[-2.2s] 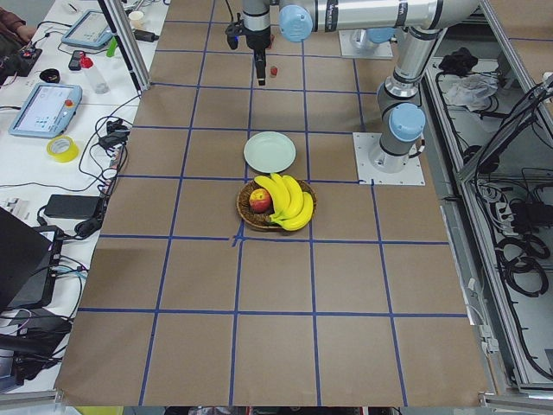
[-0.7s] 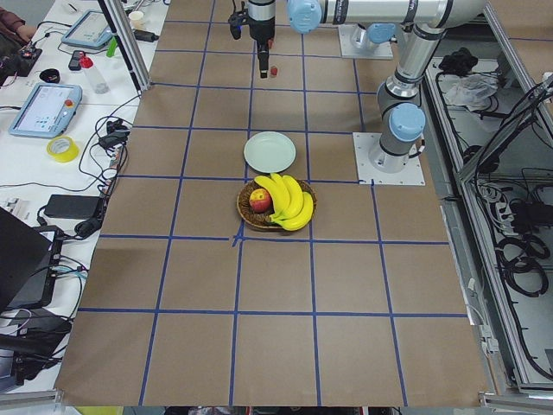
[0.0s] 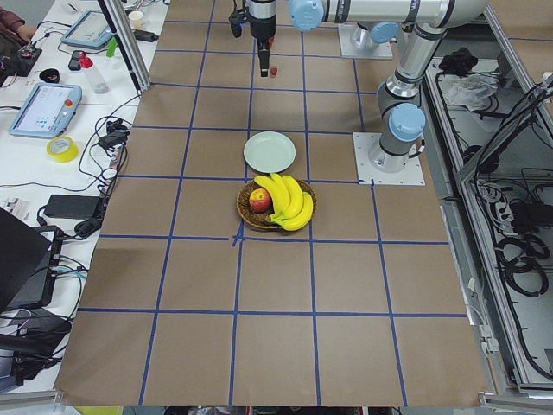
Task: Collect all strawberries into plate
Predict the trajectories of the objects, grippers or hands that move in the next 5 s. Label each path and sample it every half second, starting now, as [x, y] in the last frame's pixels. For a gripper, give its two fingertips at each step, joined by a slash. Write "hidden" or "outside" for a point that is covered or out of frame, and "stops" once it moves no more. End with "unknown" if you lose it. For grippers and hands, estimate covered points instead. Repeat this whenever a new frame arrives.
red strawberry: [274, 71] [274, 71] [274, 71] [274, 71] [271, 76] [269, 82] [265, 94] [262, 95] stops
robot's right gripper: [260, 29]/[263, 18] [266, 64]/[270, 53] [272, 76]/[275, 65] [274, 76]/[276, 70] [271, 75]/[272, 71] [268, 87]/[270, 84] [267, 102]/[269, 98] [265, 95]/[270, 85] [260, 62]/[264, 52] [265, 47]/[265, 36] [267, 48]/[267, 37]

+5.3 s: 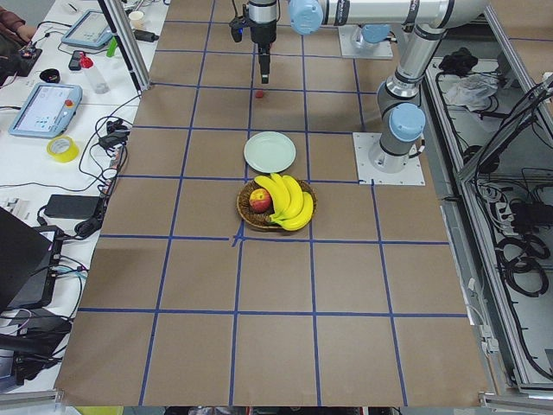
red strawberry: hidden hidden hidden hidden hidden [256, 94] [256, 104] stops
robot's right gripper: [268, 50]/[268, 39] [269, 53]/[269, 43] [269, 50]/[269, 45] [262, 52]/[263, 47] [255, 75]/[258, 71] [258, 100]/[261, 96] [263, 107]/[267, 99] [259, 91]/[263, 81] [253, 57]/[256, 48] [262, 35]/[262, 28] [270, 37]/[269, 29]

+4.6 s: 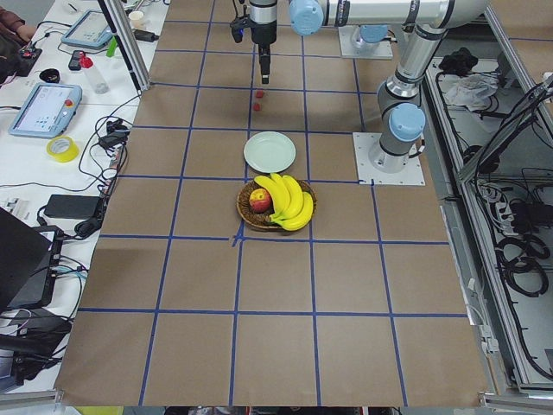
robot's right gripper: [263, 34]/[263, 26] [271, 38]/[271, 30] [273, 44]/[273, 37] [271, 42]/[271, 38] [265, 52]/[266, 49] [268, 81]/[271, 78] [274, 100]/[276, 96] [270, 102]/[275, 95] [264, 74]/[270, 63] [262, 28]/[267, 16] outside

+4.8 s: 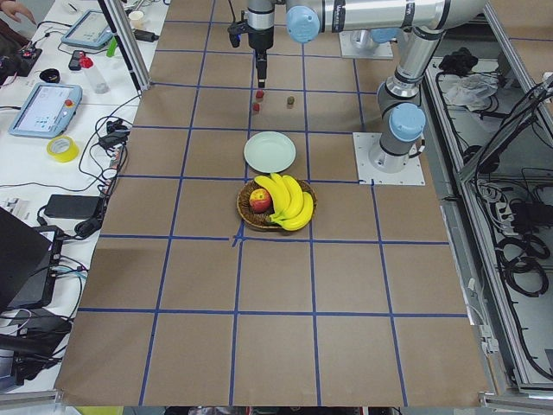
red strawberry: [256, 107] [256, 107] [256, 107] [256, 107] [256, 107] [256, 107] [256, 107] [256, 107] [253, 116] [251, 126] [248, 136]
robot's left gripper: [262, 89]/[260, 74] [258, 93]/[257, 79] [258, 92]/[258, 78] [257, 98]/[258, 83] [251, 104]/[253, 87] [250, 109]/[256, 92] [250, 113]/[258, 98] [252, 115]/[258, 102] [251, 109]/[254, 103] [238, 113]/[241, 107] [251, 143]/[252, 137]

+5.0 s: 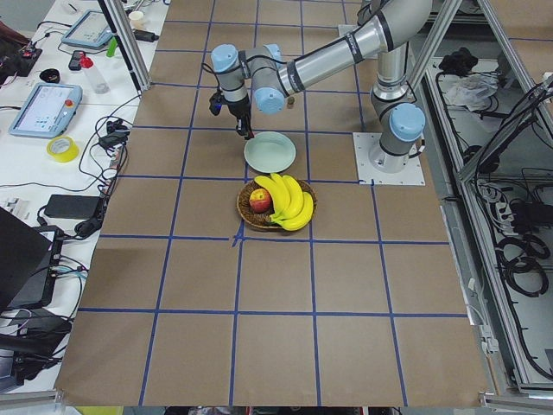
red strawberry: [248, 136] [258, 148] [267, 160] [272, 166] stops
robot's left gripper: [250, 142]/[251, 136] [268, 160]/[268, 154] [269, 162]/[269, 150] [264, 149]/[261, 132] [263, 121]/[261, 105] [271, 105]/[268, 90] [283, 104]/[279, 90] [289, 104]/[286, 90] [291, 105]/[289, 94] [291, 104]/[290, 97] [282, 100]/[281, 95]

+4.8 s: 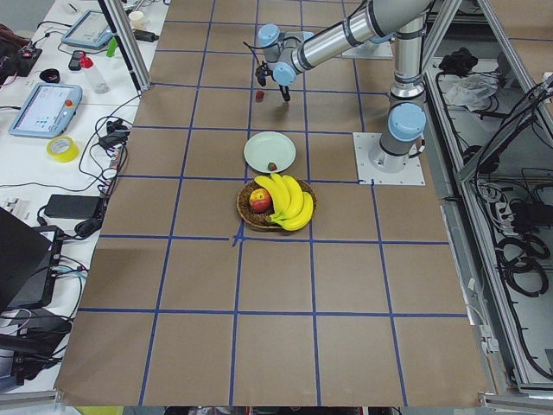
red strawberry: [287, 98] [277, 114] [267, 131] [259, 144] stops
robot's left gripper: [287, 102]/[286, 97] [262, 101]/[261, 97] [250, 134]/[250, 129] [264, 150]/[264, 145] [262, 153]/[262, 139] [246, 126]/[248, 110] [247, 104]/[245, 89] [252, 98]/[245, 83] [257, 100]/[249, 87] [261, 102]/[255, 92] [261, 99]/[257, 93]

